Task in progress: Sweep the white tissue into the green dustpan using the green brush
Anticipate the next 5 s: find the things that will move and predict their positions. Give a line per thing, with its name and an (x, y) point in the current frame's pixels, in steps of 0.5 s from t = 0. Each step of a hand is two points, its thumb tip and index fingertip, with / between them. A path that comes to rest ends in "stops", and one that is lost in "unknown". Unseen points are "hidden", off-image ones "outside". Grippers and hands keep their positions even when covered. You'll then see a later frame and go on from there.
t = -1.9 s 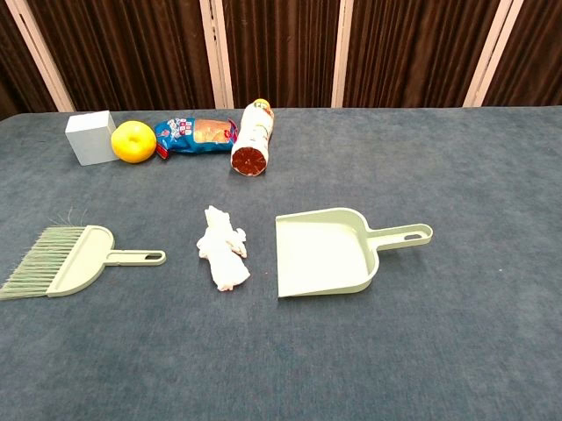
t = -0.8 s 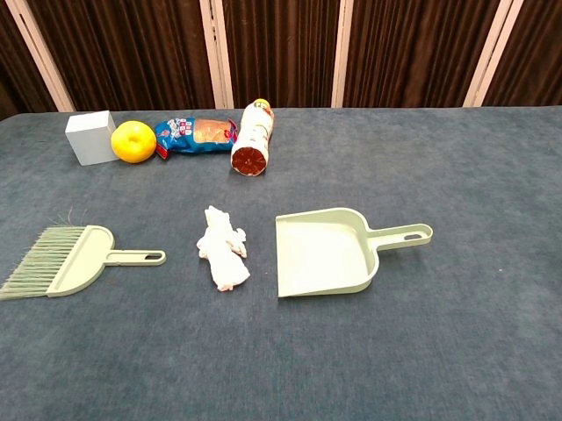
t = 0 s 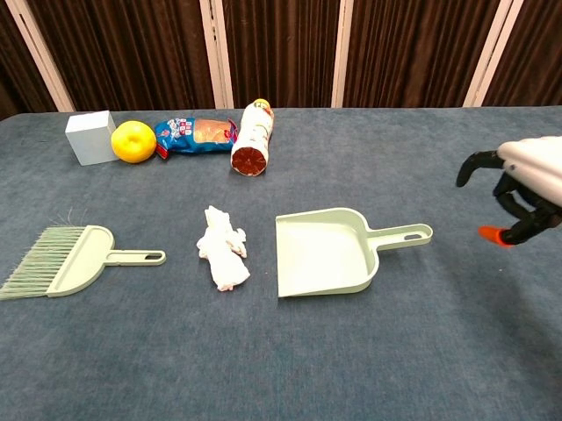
green dustpan: (334, 250) (334, 250) (334, 250) (334, 250) (336, 248) (342, 236) (348, 234) (358, 232) (370, 230) (375, 222) (377, 234)
left robot hand: outside outside outside outside outside outside outside (19, 194)/(25, 163) (101, 236)/(111, 209) (125, 255)/(134, 231) (131, 270)/(139, 247)
right robot hand: (480, 231)/(459, 185) (437, 249)/(420, 207) (431, 253)/(417, 216) (418, 256)/(408, 224) (413, 245)/(407, 224) (421, 230)/(415, 211) (427, 225)/(421, 206) (438, 219)/(430, 200) (448, 212)/(439, 194) (453, 208)/(445, 191) (455, 216)/(445, 197)

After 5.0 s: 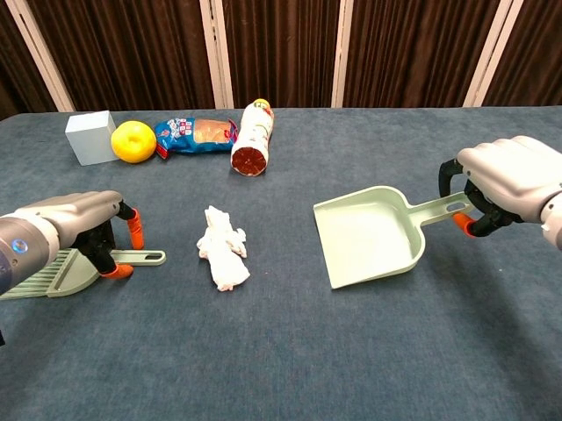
green dustpan: (377, 234) (370, 233) (358, 241) (365, 241) (367, 244) (371, 245) (365, 248) (365, 252) (369, 249) (374, 246) (378, 249)
green brush: (73, 261) (86, 259) (148, 226) (212, 225) (280, 213) (326, 147) (274, 125) (280, 195) (326, 206) (372, 183) (311, 142)
white tissue: (223, 249) (223, 249) (223, 249) (229, 251) (276, 247) (325, 249) (332, 251) (332, 253) (350, 253) (390, 246) (377, 247)
left robot hand: (131, 270)/(139, 247) (146, 256)/(148, 238) (187, 207)/(187, 184) (251, 197)/(248, 175) (315, 176)/(309, 156) (350, 107)/(339, 86) (289, 84)/(286, 66) (297, 160)/(292, 137) (357, 175)/(350, 153) (400, 146)/(390, 125) (328, 106)/(325, 84)
right robot hand: (455, 216)/(445, 197) (447, 221)/(438, 202) (437, 224)/(428, 204) (445, 220)/(434, 201) (446, 226)/(436, 206) (452, 227)/(441, 208) (444, 231)/(436, 211) (446, 237)/(436, 217) (450, 232)/(440, 212) (454, 224)/(445, 205) (460, 233)/(450, 212)

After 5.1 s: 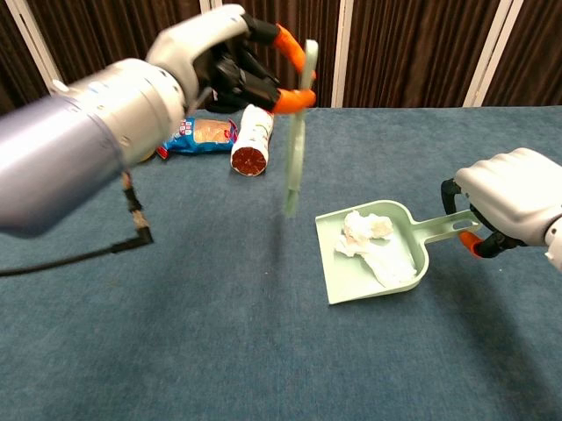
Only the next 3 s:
green brush: (299, 134) (221, 99) (148, 118) (82, 157) (90, 207) (128, 242) (128, 242)
left robot hand: (313, 97)/(312, 76) (229, 60)/(231, 40) (148, 91)/(154, 73) (52, 127)/(66, 106) (63, 185)/(92, 131) (65, 175)/(104, 76) (0, 162)/(32, 61)
right robot hand: (461, 234)/(451, 214) (470, 232)/(431, 173) (490, 223)/(450, 161) (497, 218)/(457, 155) (501, 216)/(461, 154) (524, 213)/(483, 137) (550, 212)/(508, 118)

